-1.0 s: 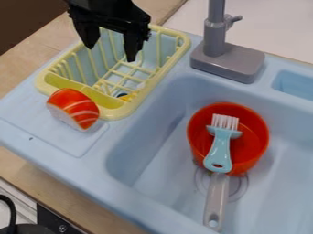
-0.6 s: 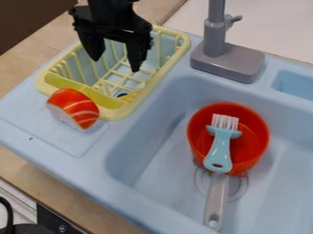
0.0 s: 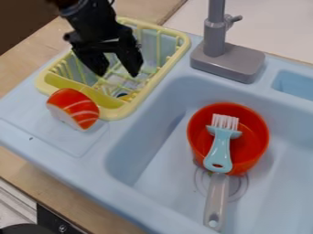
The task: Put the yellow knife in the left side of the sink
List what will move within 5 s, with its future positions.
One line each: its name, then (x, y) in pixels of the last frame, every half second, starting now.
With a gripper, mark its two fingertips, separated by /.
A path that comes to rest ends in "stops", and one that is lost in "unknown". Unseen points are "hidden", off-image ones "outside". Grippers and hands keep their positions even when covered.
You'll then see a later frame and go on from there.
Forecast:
yellow-handled toy knife: (131, 95) (131, 95) (131, 93) (131, 90) (133, 86) (122, 77) (113, 68) (111, 60) (91, 49) (97, 67) (169, 100)
black robot gripper: (102, 76)/(134, 76) (119, 91)/(149, 83) (123, 96)/(145, 87) (129, 92)/(140, 87) (134, 89)/(143, 84) (129, 84)/(136, 81) (114, 67)/(121, 65) (114, 59)/(120, 57) (94, 47)/(101, 45) (103, 64)/(110, 62) (179, 97)/(187, 96)

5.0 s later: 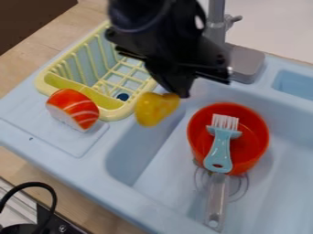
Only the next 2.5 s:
yellow-handled toy knife: (169, 100) (181, 114) (166, 123) (161, 134) (162, 146) (163, 156)
black robot gripper: (179, 97)/(187, 96) (190, 110)/(198, 110) (171, 119)/(179, 119) (158, 121)/(174, 124) (148, 117)/(179, 126) (140, 114)/(183, 128)

